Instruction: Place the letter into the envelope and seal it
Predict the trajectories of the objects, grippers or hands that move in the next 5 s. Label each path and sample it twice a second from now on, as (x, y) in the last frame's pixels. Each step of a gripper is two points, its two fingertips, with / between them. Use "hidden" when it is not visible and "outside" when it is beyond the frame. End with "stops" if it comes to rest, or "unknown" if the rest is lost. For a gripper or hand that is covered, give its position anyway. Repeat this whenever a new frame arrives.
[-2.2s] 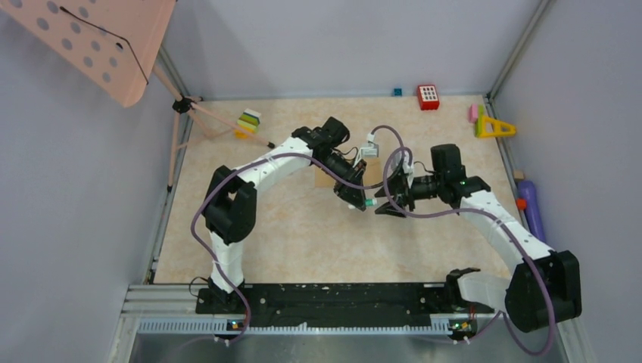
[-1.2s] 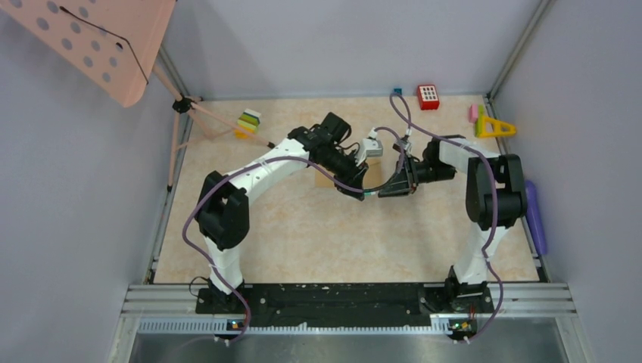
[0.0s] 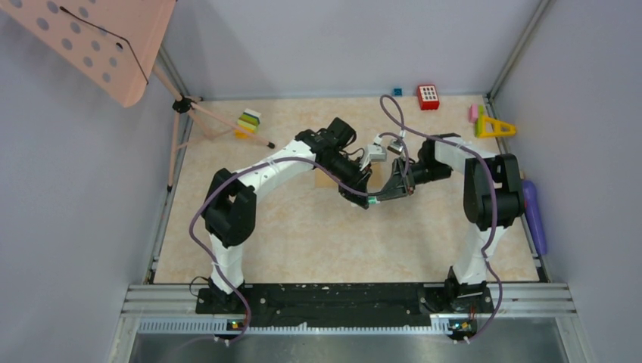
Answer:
green and white glue stick: (365, 202) (367, 205) (369, 207) (363, 195) (350, 176) (356, 174) (358, 174) (360, 174) (361, 179) (362, 187) (362, 189)
robot's left gripper: (367, 203)/(368, 206) (370, 206)/(370, 208) (373, 208)/(372, 210) (366, 196)/(365, 198) (351, 177)/(352, 182) (357, 173)/(357, 179) (358, 174)/(359, 180) (360, 175)/(360, 181) (359, 178)/(360, 184) (361, 193)/(361, 197) (363, 188)/(363, 193)
robot's right gripper: (376, 199)/(376, 199) (378, 200)/(377, 199) (381, 206)/(380, 198) (386, 206)/(392, 175) (387, 169)/(400, 155) (381, 161)/(388, 160) (373, 168)/(378, 166) (369, 171)/(373, 171) (368, 177)/(369, 175) (370, 192)/(370, 186) (379, 191)/(381, 171)

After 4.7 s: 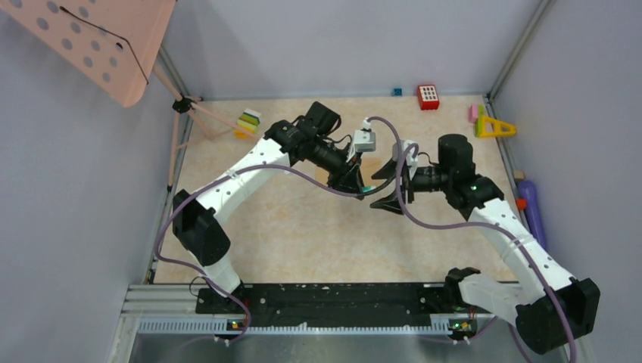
green and white glue stick: (362, 191) (362, 188) (362, 186) (362, 184) (364, 190) (366, 196) (365, 195) (359, 181) (359, 178) (360, 179) (362, 187)
robot's left gripper: (364, 192)/(364, 197) (361, 183)/(361, 188) (362, 183)/(363, 189) (362, 183)/(363, 189) (359, 188)/(360, 194) (364, 197)/(364, 201) (369, 198)/(369, 201) (360, 178)/(361, 184) (359, 177)/(360, 183) (360, 179)/(361, 185) (360, 183)/(361, 189)
robot's right gripper: (370, 203)/(371, 178) (377, 183)/(380, 173) (374, 176)/(378, 174) (371, 181)/(374, 181) (368, 186)/(369, 186) (372, 195)/(373, 191) (374, 211)/(374, 188) (374, 180)/(380, 173) (371, 173)/(375, 174) (369, 174)/(371, 175) (368, 179)/(369, 179)

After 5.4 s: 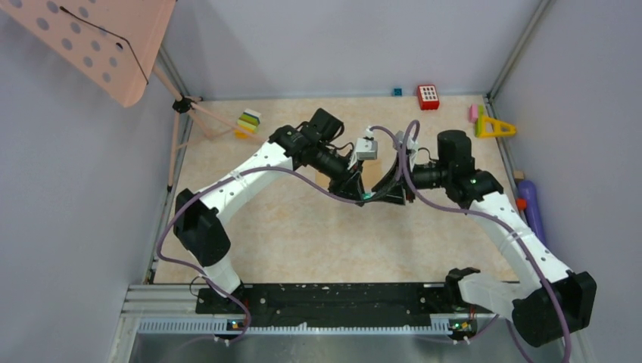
green and white glue stick: (365, 197) (364, 194) (358, 180) (359, 180) (360, 181) (362, 185) (365, 194) (366, 195) (362, 184) stops
robot's left gripper: (365, 199)/(364, 204) (365, 194)/(365, 199) (359, 180)/(360, 185) (358, 180)/(360, 186) (359, 181)/(360, 187) (360, 184)/(361, 189) (367, 199)/(366, 203) (365, 192)/(365, 197) (363, 183)/(364, 189) stops
robot's right gripper: (371, 197)/(371, 190) (374, 200)/(378, 179) (371, 182)/(378, 181) (369, 179)/(373, 181) (369, 178)/(371, 180) (369, 180)/(370, 180) (374, 195)/(374, 190) (378, 184)/(382, 172) (376, 178)/(378, 176) (375, 180)/(377, 181) (373, 182)/(374, 183)

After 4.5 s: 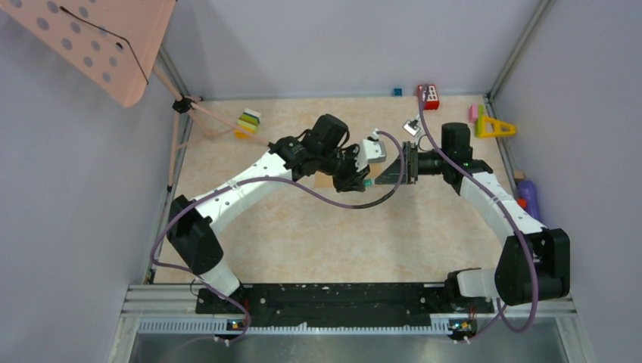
green and white glue stick: (362, 183) (363, 183) (365, 193) (370, 199) (369, 200) (369, 199) (371, 196) stops
robot's left gripper: (364, 183)/(364, 189) (364, 184)/(365, 190) (366, 195)/(366, 200) (371, 201)/(370, 205) (370, 199)/(370, 204) (370, 198)/(370, 205) (342, 160)/(348, 182) (283, 150)/(302, 168) (275, 163)/(291, 177) (282, 167)/(291, 175) (285, 170)/(291, 176)
robot's right gripper: (375, 181)/(377, 181) (373, 182)/(374, 182) (374, 193)/(375, 190) (374, 203)/(374, 185) (373, 203)/(374, 189) (371, 198)/(371, 193) (371, 198)/(372, 193) (379, 191)/(381, 187) stops

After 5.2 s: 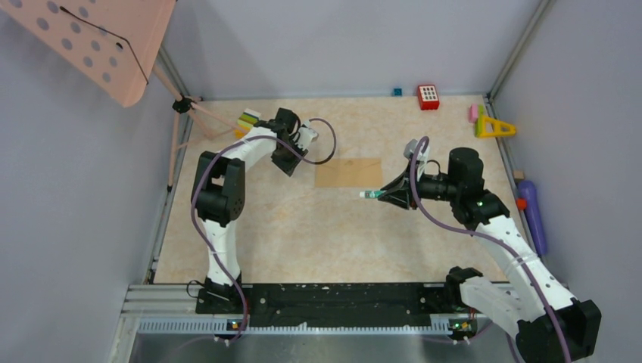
green and white glue stick: (374, 195) (372, 191) (369, 155) (367, 153) (368, 154) (370, 155) (370, 155) (370, 155) (369, 157) (367, 160) (365, 162)
small white glue cap: hidden hidden (334, 130) (346, 143) (349, 146) (351, 149) (353, 151) (354, 153) (355, 155) (354, 158) (354, 163)
robot's left gripper: (285, 171)/(290, 175) (295, 168)/(299, 171) (330, 127)/(332, 130) (343, 140)/(344, 142) (346, 144)/(346, 145) (350, 147)/(350, 149) (351, 149)/(351, 150) (353, 151)/(352, 153) (354, 151)/(353, 153) (353, 156)/(353, 158) (354, 162)/(355, 164)
robot's right gripper: (379, 194)/(381, 190) (378, 190)/(380, 186) (376, 155)/(377, 152) (374, 154)/(374, 151) (377, 154)/(377, 151) (378, 155)/(378, 152) (377, 156)/(377, 153) (377, 156)/(377, 153) (372, 157)/(373, 155) stops

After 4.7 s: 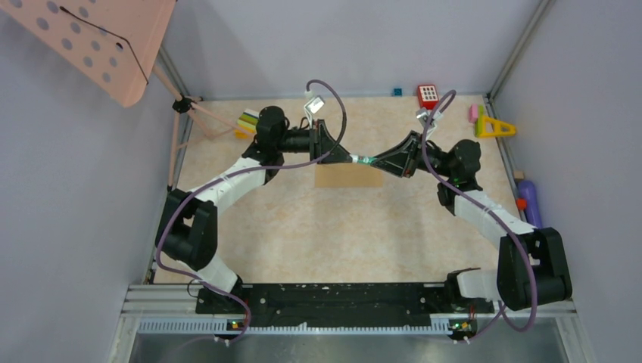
green and white glue stick: (366, 160) (364, 163) (364, 162) (355, 142) (311, 143) (293, 160) (287, 171) stops
small white glue cap: (354, 158) (354, 167) (356, 169) (345, 151) (304, 152) hidden hidden hidden (290, 163) stops
robot's left gripper: (353, 158)/(354, 159) (355, 168)/(355, 169) (357, 170)/(357, 171) (345, 151)/(346, 153) (300, 153)/(303, 153) (283, 177)/(288, 177) (283, 182)/(288, 182) (281, 181)/(295, 179) (271, 176)/(296, 174) (253, 160)/(280, 166) (217, 140)/(251, 148)
robot's right gripper: (370, 161)/(371, 159) (367, 160)/(368, 158) (364, 155)/(365, 153) (367, 160)/(372, 150) (377, 154)/(385, 143) (377, 156)/(385, 144) (377, 157)/(384, 145) (377, 158)/(384, 145) (381, 154)/(390, 141) (398, 150)/(413, 133) (435, 150)/(471, 131)

